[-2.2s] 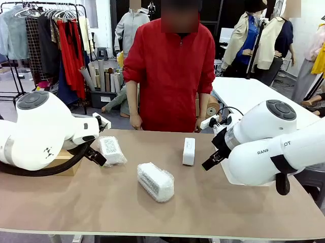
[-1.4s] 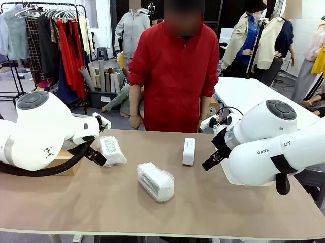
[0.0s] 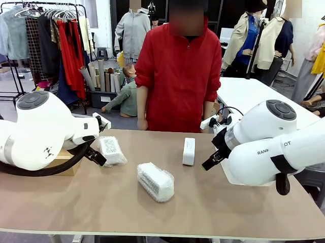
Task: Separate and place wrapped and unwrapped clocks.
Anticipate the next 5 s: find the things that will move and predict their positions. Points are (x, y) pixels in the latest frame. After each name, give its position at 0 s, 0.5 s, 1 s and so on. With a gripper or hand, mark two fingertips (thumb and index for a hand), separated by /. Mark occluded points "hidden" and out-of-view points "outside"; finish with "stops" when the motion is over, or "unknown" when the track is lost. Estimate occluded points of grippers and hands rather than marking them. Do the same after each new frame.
hand on the left: (145, 129)/(142, 131) (144, 129)/(141, 131) (144, 130)/(141, 132) (144, 130)/(141, 132) (143, 130)/(140, 132) (143, 130)/(140, 132) (138, 130)/(135, 132) (134, 130)/(130, 132) (132, 130)/(129, 132) (135, 130)/(131, 132) (137, 130)/(134, 132)
hand on the right: (202, 132)/(204, 134) (203, 132)/(205, 134) (203, 132)/(205, 134) (202, 132)/(204, 135) (201, 132)/(204, 135) (201, 132)/(203, 135) (196, 132)/(199, 135) (192, 133)/(195, 135) (191, 133)/(194, 135) (193, 133)/(196, 135) (196, 133)/(199, 135)
robot's left gripper: (103, 165)/(86, 154) (103, 167)/(86, 155) (113, 164)/(98, 152) (101, 146)/(94, 134) (95, 143)/(92, 129) (96, 143)/(94, 128) (93, 142)/(92, 128) (81, 128)/(86, 112) (81, 117)/(86, 102) (80, 108)/(85, 94) (78, 100)/(82, 88)
robot's right gripper: (220, 156)/(204, 167) (217, 158)/(201, 169) (210, 162)/(196, 173) (210, 145)/(200, 156) (211, 128)/(205, 138) (210, 129)/(204, 140) (210, 124)/(205, 136) (207, 111)/(206, 124) (211, 103)/(212, 112) (213, 94)/(215, 102) (214, 92)/(218, 102)

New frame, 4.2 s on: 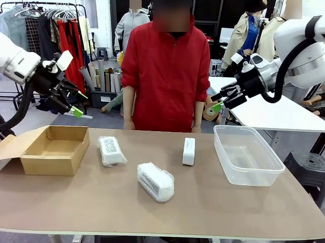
hand on the left: (133, 130)/(129, 132) (136, 130)/(132, 132) (138, 130)/(135, 132) (141, 130)/(137, 132) (142, 130)/(139, 132) (133, 124)/(129, 126) (121, 116)/(116, 119) (125, 120)/(117, 127) (125, 124)/(116, 134) (125, 122)/(116, 132) (126, 120)/(117, 130)
hand on the right: (192, 133)/(194, 135) (194, 133)/(197, 135) (197, 133)/(200, 135) (200, 133)/(202, 135) (201, 133)/(204, 135) (203, 133)/(206, 135) stops
robot's left gripper: (81, 114)/(86, 99) (78, 104)/(83, 91) (77, 100)/(81, 88) (77, 101)/(82, 90) (77, 103)/(84, 92) stops
robot's right gripper: (212, 99)/(214, 107) (213, 92)/(216, 101) (215, 92)/(219, 102) (218, 95)/(222, 104) (220, 98)/(224, 107) stops

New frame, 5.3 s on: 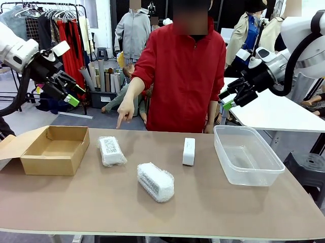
robot's left gripper: (77, 104)/(84, 94) (95, 105)/(91, 99) (105, 118)/(97, 113) (105, 118)/(97, 112) (107, 116)/(91, 112) (115, 124)/(94, 125) (121, 130)/(100, 132) (121, 128)/(100, 131) (122, 135)/(102, 139) (121, 141)/(101, 145) (120, 145)/(100, 149)

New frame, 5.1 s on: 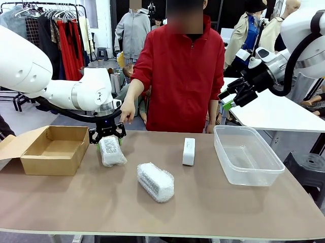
bubble-wrapped white clock: (111, 151) (111, 151) (111, 152) (110, 146) (110, 124) (111, 120) (112, 116) (113, 112) (115, 108) (116, 105) (110, 103)
hand on the left: (127, 119)/(119, 127) (127, 119)/(119, 127) (128, 119)/(120, 127) (132, 116)/(126, 123) (146, 125)/(143, 128) (142, 127)/(139, 129) (138, 128)/(135, 131) (135, 129)/(131, 132) (133, 129)/(129, 131) (131, 128)/(127, 131) (130, 128)/(126, 131)
hand on the right: (206, 133)/(209, 135) (207, 133)/(209, 135) (208, 133)/(211, 135) (208, 133)/(211, 135) (205, 133)/(208, 135) (201, 132)/(203, 135) (196, 131)/(198, 134) (193, 131)/(195, 134) (191, 131)/(193, 133) (189, 130)/(191, 133) (188, 130)/(190, 133)
robot's left gripper: (120, 145)/(100, 149) (120, 148)/(100, 153) (118, 150)/(101, 153) (117, 144)/(101, 146) (120, 121)/(103, 123) (120, 112)/(103, 112) (121, 111)/(104, 112) (121, 108)/(105, 108) (125, 100)/(108, 100) (125, 101)/(108, 101) (121, 101)/(103, 101)

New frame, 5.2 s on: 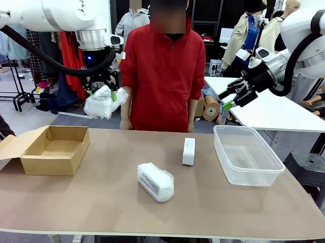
bubble-wrapped white clock: (105, 102) (71, 106) (51, 118) (50, 120) (50, 124) (46, 132) (46, 140) (48, 144) (49, 146) stops
hand on the left: (130, 128)/(126, 131) (128, 127)/(125, 130) (132, 119)/(131, 121) outside outside outside outside outside outside outside outside
hand on the right: (188, 130)/(190, 133) (185, 122)/(185, 126) outside outside outside outside outside outside outside outside outside
robot's left gripper: (114, 100)/(96, 99) (81, 106)/(61, 102) (60, 119)/(39, 114) (61, 119)/(40, 114) (60, 123)/(40, 119) (54, 133)/(35, 129) (55, 140)/(37, 136) (57, 144)/(39, 141) (57, 149)/(40, 146) (56, 150)/(38, 147) (58, 149)/(37, 146)

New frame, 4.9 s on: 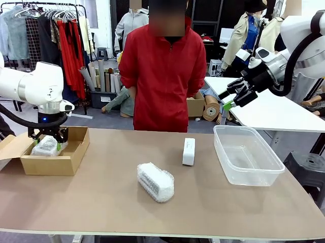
robot's left gripper: (57, 150)/(37, 147) (58, 146)/(36, 143) (57, 142)/(35, 138) (57, 143)/(35, 139) (60, 135)/(41, 128) (76, 116)/(65, 110) (84, 108)/(85, 101) (82, 108)/(84, 101) (84, 114)/(92, 103) (83, 103)/(92, 93) (87, 102)/(93, 91)

